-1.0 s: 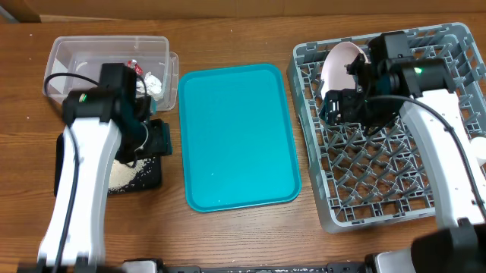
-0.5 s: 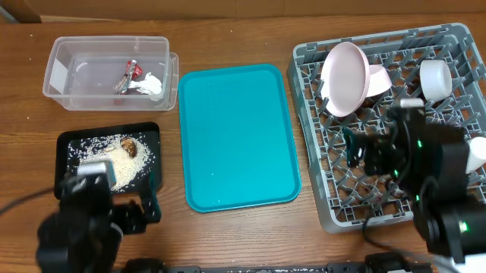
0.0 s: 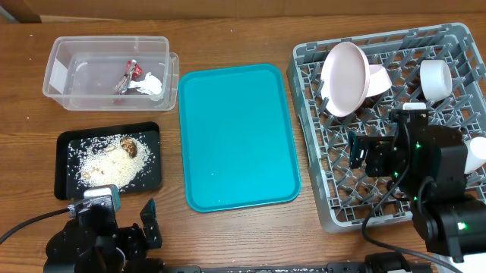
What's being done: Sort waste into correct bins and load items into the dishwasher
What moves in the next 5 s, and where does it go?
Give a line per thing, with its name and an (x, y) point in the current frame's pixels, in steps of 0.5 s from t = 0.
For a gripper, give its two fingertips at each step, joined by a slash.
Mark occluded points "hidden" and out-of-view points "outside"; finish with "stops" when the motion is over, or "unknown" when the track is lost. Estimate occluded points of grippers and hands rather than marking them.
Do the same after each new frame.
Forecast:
robot's left gripper: (103, 208)/(152, 202) (103, 208)/(152, 202) (103, 208)/(152, 202) (103, 209)/(152, 202) (103, 209)/(152, 202) (103, 209)/(152, 202) (103, 209)/(152, 202) (103, 208)/(152, 202) (116, 181)/(160, 175) (121, 163)/(163, 159) (127, 162)/(168, 159)
robot's right gripper: (350, 135)/(394, 133) (343, 139)/(385, 137) (360, 142)/(406, 141) (357, 152)/(401, 148) (353, 150)/(396, 146) (345, 156)/(387, 150) stops

